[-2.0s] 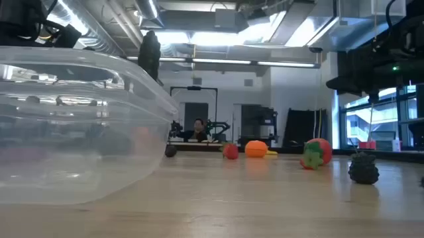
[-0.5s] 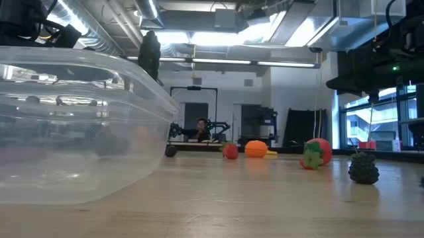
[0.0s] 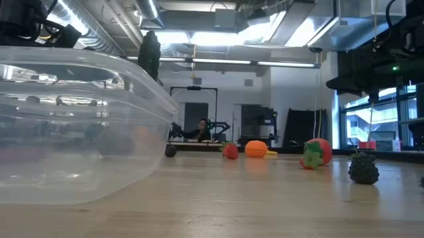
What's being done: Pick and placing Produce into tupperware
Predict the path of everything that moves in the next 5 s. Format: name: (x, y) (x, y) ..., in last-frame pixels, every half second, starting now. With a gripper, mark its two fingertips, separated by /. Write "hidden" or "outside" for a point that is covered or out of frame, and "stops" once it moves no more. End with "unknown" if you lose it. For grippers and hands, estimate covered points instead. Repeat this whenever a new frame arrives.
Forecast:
robot's left gripper: (110, 78)/(116, 76) (110, 78)/(116, 76) (110, 78)/(116, 76) (110, 78)/(116, 76) (110, 78)/(116, 76) (112, 78)/(119, 75) (116, 79)/(121, 71) (119, 109)/(119, 106) (113, 130)/(112, 130) (116, 132)/(114, 133) (120, 137)/(114, 139)

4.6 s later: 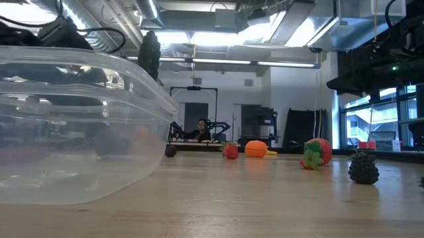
small dark berry: (78, 145) (78, 145) (78, 145) (78, 145) (78, 145) (78, 145) (78, 145) (94, 129) (134, 90) (151, 52) (101, 63)
robot's left gripper: (117, 133)/(114, 136) (119, 140)/(113, 142) (115, 148)/(108, 152) (117, 147)/(113, 150) (120, 152)/(115, 156) (121, 154)/(116, 157) (120, 155)/(116, 157) (120, 155)/(118, 156) (145, 125)/(145, 125) (175, 40)/(173, 35) (130, 57)/(120, 48)

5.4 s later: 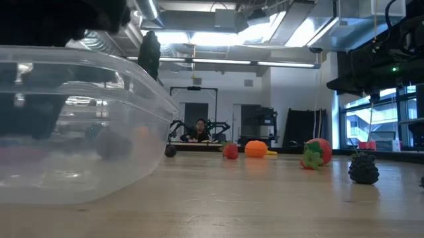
small dark berry: (20, 131) (2, 157) (1, 157) hidden hidden hidden hidden hidden hidden hidden hidden
robot's left gripper: (35, 140)/(0, 138) (24, 161)/outside (19, 161)/outside (14, 161)/outside (10, 161)/outside (5, 161)/outside (1, 161)/(1, 161) (5, 161)/(1, 161) (6, 161)/outside (30, 100)/(30, 100) outside

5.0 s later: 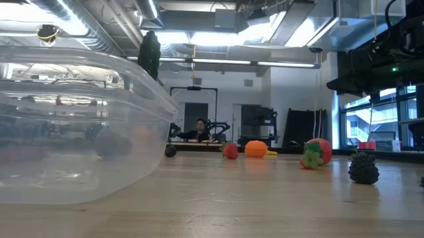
robot's left gripper: outside (163, 21)/(156, 14) (167, 31)/(163, 26) (154, 45)/(146, 43) (158, 46)/(153, 44) (152, 49)/(138, 44) (156, 51)/(144, 46) (153, 53)/(138, 46) (155, 54)/(143, 45) (142, 89)/(122, 77) (141, 113)/(114, 106)

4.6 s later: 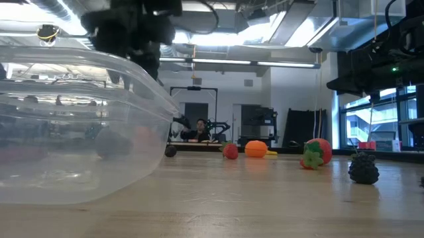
brown kiwi: (113, 143) (113, 143) (113, 143) (113, 143) (113, 143) (115, 143) (117, 136) (128, 108) (133, 55) (136, 23) (131, 75)
robot's left gripper: (141, 96)/(120, 87) (139, 118)/(110, 112) (129, 135)/(95, 132) (130, 144)/(97, 144) (126, 157)/(91, 159) (125, 157)/(96, 159) (123, 157)/(100, 159) (138, 117)/(120, 117) (158, 61)/(143, 45) (145, 42)/(123, 19) (132, 109)/(102, 103)

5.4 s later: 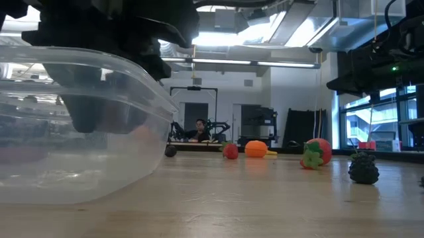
brown kiwi: (119, 111) (120, 111) (120, 131) (114, 143) stops
robot's left gripper: (123, 131)/(87, 130) (123, 131)/(88, 130) (126, 131)/(83, 130) (140, 68)/(107, 48) (190, 83)/(186, 76) (184, 115)/(195, 114) (167, 132)/(184, 134) (163, 150)/(181, 152) (161, 152)/(179, 154) (177, 151)/(196, 151) (166, 152)/(185, 153)

